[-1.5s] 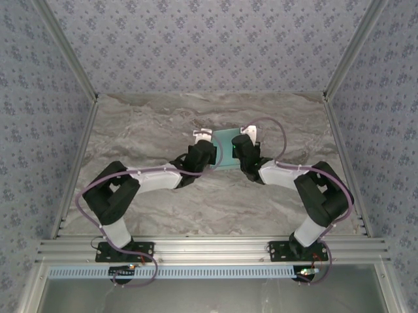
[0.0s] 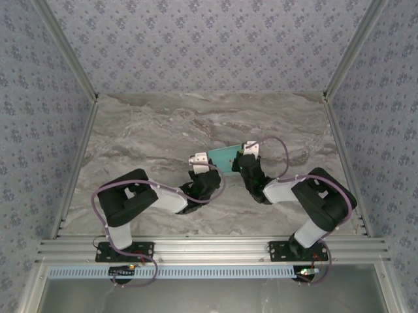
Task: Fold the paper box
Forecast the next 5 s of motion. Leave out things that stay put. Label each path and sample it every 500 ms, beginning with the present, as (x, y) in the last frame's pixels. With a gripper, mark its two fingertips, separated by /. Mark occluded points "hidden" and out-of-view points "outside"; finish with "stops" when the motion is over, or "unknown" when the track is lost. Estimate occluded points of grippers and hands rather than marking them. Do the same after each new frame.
light blue paper box: (227, 159) (224, 160) (222, 162) (220, 162) (220, 162) (220, 164) (221, 167) (221, 168) stops
robot's left gripper: (206, 159)/(206, 159) (204, 160)/(204, 160) (196, 164)/(204, 164) (185, 149)/(197, 150) (202, 127)/(216, 132) (206, 144)/(219, 149) (206, 152)/(219, 159) (206, 154)/(219, 160) (205, 155)/(218, 162) (201, 160)/(213, 164) (204, 165)/(214, 166)
robot's right gripper: (241, 151)/(242, 152) (240, 157)/(240, 157) (241, 157)/(242, 157) (240, 156)/(241, 157) (240, 156)/(241, 156) (239, 158)/(242, 158) (241, 167)/(249, 165) (249, 164)/(261, 163) (237, 169)/(252, 168) (238, 163)/(253, 163) (236, 177)/(248, 182)

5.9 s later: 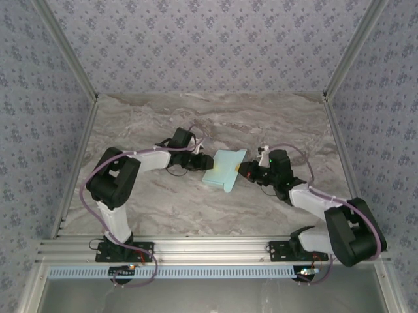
light blue paper box: (223, 169) (228, 168) (230, 167) (230, 168) (231, 168) (232, 168) (233, 168) (228, 169) (219, 167) stops
robot's left gripper: (209, 168)/(214, 167) (213, 169)/(220, 168) (204, 168)/(215, 167) (205, 168)/(220, 180) (216, 171)/(228, 186) (218, 170)/(229, 183) (223, 169)/(229, 176) (216, 168)/(221, 174) (205, 165)/(208, 173) stops
robot's right gripper: (236, 168)/(236, 168) (234, 163)/(235, 163) (232, 162)/(233, 162) (231, 161)/(232, 162) (232, 161)/(232, 162) (232, 161)/(233, 161) (234, 161)/(235, 162) (243, 149)/(253, 152) (242, 156)/(250, 151) (236, 159)/(241, 153) (235, 154)/(235, 154)

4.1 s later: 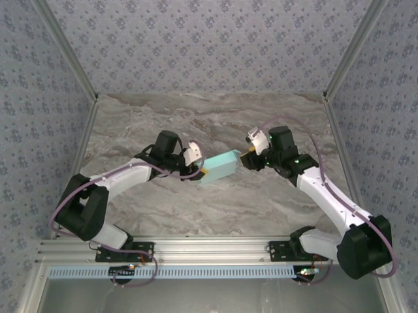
robot's left gripper: (205, 164)/(207, 172) (203, 165)/(205, 173) (203, 165)/(205, 173) (203, 164)/(205, 172) (204, 166)/(206, 173) (204, 165)/(207, 173) (202, 160)/(207, 171) (192, 152)/(200, 162) (193, 161)/(196, 163) (197, 161)/(197, 161) (197, 159)/(197, 159)
robot's right gripper: (242, 157)/(250, 151) (235, 158)/(240, 152) (235, 154)/(235, 153) (234, 153)/(235, 153) (234, 156)/(234, 155) (235, 156)/(235, 156) (235, 158)/(236, 158) stops

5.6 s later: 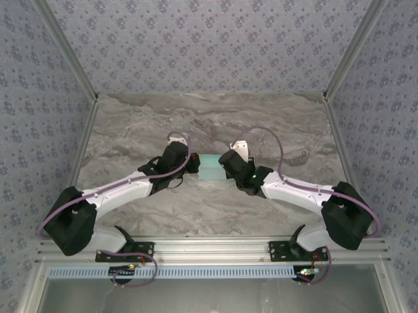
robot's left gripper: (197, 159)/(197, 159) (196, 165)/(199, 165) (187, 164)/(200, 166) (189, 159)/(201, 158) (192, 164)/(202, 163) (193, 164)/(204, 163) (194, 164)/(204, 163) (195, 166)/(204, 165) (198, 168)/(203, 167) stops
robot's right gripper: (237, 161)/(237, 161) (237, 162)/(237, 162) (236, 163)/(237, 163) (236, 163)/(237, 163) (236, 164)/(239, 164) (230, 162)/(241, 159) (237, 157)/(248, 156) (235, 160)/(242, 160) (235, 161)/(239, 161) (235, 159)/(241, 161) (234, 165)/(242, 166)

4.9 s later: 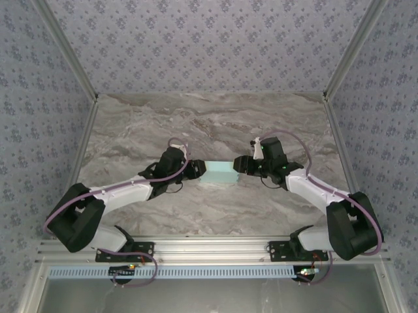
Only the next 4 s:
light blue paper box: (219, 172) (219, 167) (220, 159) (221, 152) (219, 160) stops
robot's left gripper: (198, 168)/(204, 166) (199, 166)/(205, 165) (199, 150)/(205, 149) (200, 152)/(207, 151) (199, 168)/(207, 167) (188, 159)/(202, 159) (140, 146)/(164, 145) (115, 156)/(138, 153) (118, 151)/(140, 149)
robot's right gripper: (234, 165)/(242, 166) (234, 164)/(239, 165) (235, 148)/(239, 149) (236, 149)/(240, 150) (234, 167)/(240, 166) (241, 159)/(253, 157) (265, 142)/(292, 140) (276, 157)/(298, 156) (280, 152)/(302, 153)

